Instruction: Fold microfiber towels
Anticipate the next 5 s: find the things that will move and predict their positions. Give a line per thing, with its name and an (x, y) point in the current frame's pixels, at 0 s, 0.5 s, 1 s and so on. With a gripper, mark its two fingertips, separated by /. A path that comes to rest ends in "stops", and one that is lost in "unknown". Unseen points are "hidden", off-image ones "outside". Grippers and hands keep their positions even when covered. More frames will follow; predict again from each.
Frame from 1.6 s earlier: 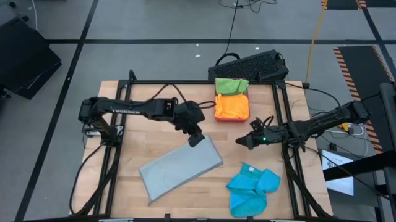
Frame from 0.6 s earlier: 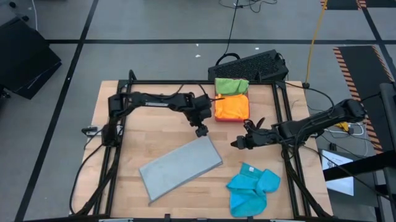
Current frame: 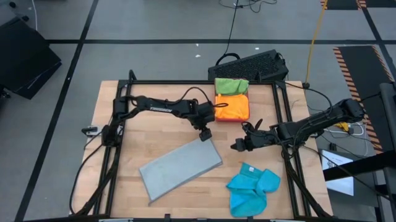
gray microfiber towel: (180, 168) (181, 167) (181, 167) (184, 164) (184, 164) (184, 164) (184, 164) (190, 156) (196, 152) (203, 160) (205, 162)
robot's left gripper: (205, 128)/(208, 136) (204, 133)/(207, 140) (205, 141)/(205, 143) (207, 136)/(207, 136) (208, 135)/(208, 136) (208, 135)/(208, 136) (208, 136)/(208, 136) (207, 131)/(207, 131) (198, 136)/(198, 137) (201, 154)/(201, 154) (191, 142)/(191, 143)
robot's right gripper: (230, 147)/(233, 147) (230, 147)/(232, 147) (230, 147)/(232, 147) (228, 143)/(232, 143) (218, 153)/(226, 154) (216, 154)/(222, 153) (220, 154)/(220, 154) (221, 144)/(221, 144) (218, 128)/(218, 128) (218, 145)/(218, 145) (204, 133)/(204, 133)

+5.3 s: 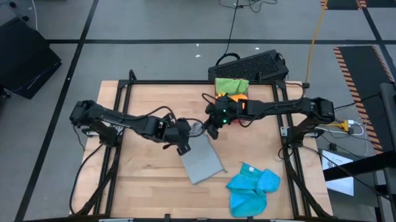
gray microfiber towel: (200, 155) (201, 157) (202, 158) (203, 159) (202, 161) (202, 163) stops
robot's left gripper: (186, 132)/(187, 133) (188, 139)/(188, 139) (191, 152)/(191, 153) (193, 165)/(193, 166) (195, 169)/(195, 170) (194, 172)/(195, 174) (192, 178)/(193, 184) (184, 151)/(189, 155) (177, 144)/(185, 149) (179, 140)/(186, 146) (182, 139)/(188, 145)
robot's right gripper: (201, 127)/(201, 127) (207, 132)/(207, 132) (208, 141)/(208, 141) (211, 154)/(211, 154) (213, 159)/(213, 158) (218, 167)/(217, 163) (219, 167)/(217, 162) (222, 155)/(221, 150) (233, 149)/(232, 144) (234, 147)/(233, 142) (225, 146)/(225, 140)

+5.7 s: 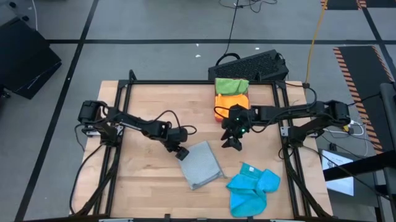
robot's left gripper: (178, 152)/(184, 158) (180, 159)/(182, 163) (181, 158)/(181, 159) (185, 153)/(185, 154) (185, 153)/(185, 153) (186, 149)/(187, 149) (187, 157)/(187, 157) (185, 142)/(185, 142) (186, 153)/(186, 154) (190, 161)/(190, 162) (193, 167)/(194, 173)
robot's right gripper: (222, 147)/(221, 140) (212, 143)/(213, 136) (198, 143)/(198, 136) (203, 146)/(202, 139) (208, 149)/(207, 145) (209, 140)/(209, 140) (212, 144)/(212, 143) (211, 136)/(211, 136) (213, 146)/(213, 145) (214, 155)/(214, 154) (218, 165)/(217, 159)

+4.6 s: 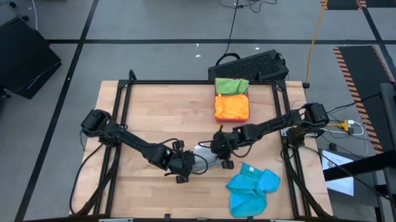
gray microfiber towel: (204, 158) (204, 158) (204, 159) (204, 161) (204, 162) (204, 162) (205, 163) (206, 162) (208, 162) (217, 143) (224, 118)
robot's left gripper: (190, 160)/(190, 163) (192, 167)/(194, 173) (186, 160)/(189, 164) (191, 158)/(193, 163) (185, 153)/(190, 160) (187, 159)/(188, 164) (189, 163)/(189, 164) (190, 161)/(190, 161) (194, 160)/(194, 160) (207, 136)/(207, 136) (211, 106)/(211, 106)
robot's right gripper: (215, 158)/(215, 156) (218, 166)/(217, 160) (212, 163)/(211, 159) (215, 161)/(215, 157) (219, 155)/(218, 151) (217, 148)/(217, 145) (208, 147)/(209, 142) (209, 157)/(208, 152) (211, 156)/(211, 155) (221, 141)/(221, 140) (228, 112)/(228, 112)

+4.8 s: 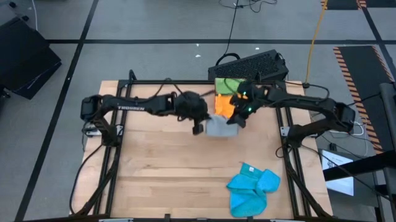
gray microfiber towel: (222, 126) (227, 107) (228, 106) stops
robot's left gripper: (211, 117)/(211, 118) (214, 98)/(214, 99) (218, 99)/(219, 100) (216, 97)/(217, 99) (216, 98)/(218, 101) (209, 93)/(212, 97) (201, 88)/(205, 91) (189, 88)/(193, 91) (187, 99)/(191, 102) stops
robot's right gripper: (227, 124)/(227, 123) (232, 102)/(232, 102) (236, 101)/(236, 101) (236, 102)/(236, 102) (237, 101)/(239, 100) (239, 98)/(243, 97) (236, 90)/(241, 87) (223, 97)/(223, 97) (221, 105)/(221, 105) (220, 100)/(220, 100) (219, 109)/(219, 109)

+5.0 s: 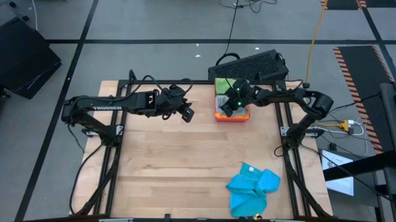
robot's left gripper: (188, 100)/(192, 103) (187, 101)/(191, 104) (187, 101)/(191, 105) (190, 105)/(194, 109) (193, 120)/(196, 124) (189, 132)/(192, 137) (188, 134)/(192, 138) (188, 138)/(191, 142) (187, 137)/(191, 141) stops
robot's right gripper: (219, 109)/(219, 109) (228, 101)/(228, 101) (230, 100)/(230, 100) (246, 105)/(246, 105) (265, 145)/(266, 143) (263, 173)/(265, 168) (255, 182)/(254, 174) (245, 173)/(245, 165) (242, 170)/(243, 166) (243, 164)/(243, 157) (244, 167)/(243, 159)

